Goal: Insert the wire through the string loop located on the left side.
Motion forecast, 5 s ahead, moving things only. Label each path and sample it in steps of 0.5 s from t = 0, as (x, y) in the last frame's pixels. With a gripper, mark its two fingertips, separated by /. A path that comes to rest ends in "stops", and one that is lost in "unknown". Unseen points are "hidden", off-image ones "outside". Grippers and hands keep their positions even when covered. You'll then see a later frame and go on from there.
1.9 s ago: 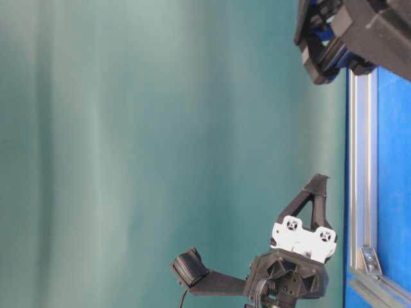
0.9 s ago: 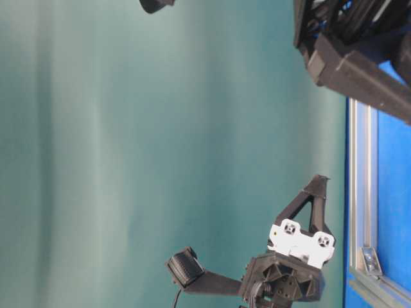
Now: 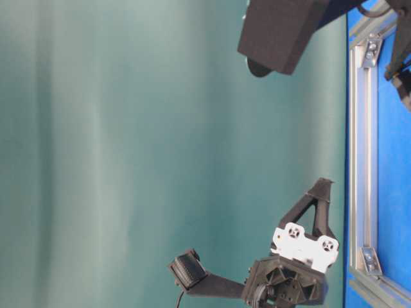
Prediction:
black wire with USB plug: hidden hidden hidden hidden hidden hidden hidden hidden hidden (404, 216) (406, 226)

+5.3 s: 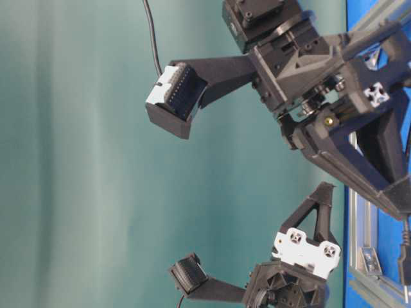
left gripper: (330, 185)/(327, 183) (330, 185)/(327, 183) (330, 185)/(327, 183) (330, 185)/(327, 183) (330, 185)/(327, 183) (331, 199)/(328, 197) (333, 213)/(330, 211) outside outside outside outside

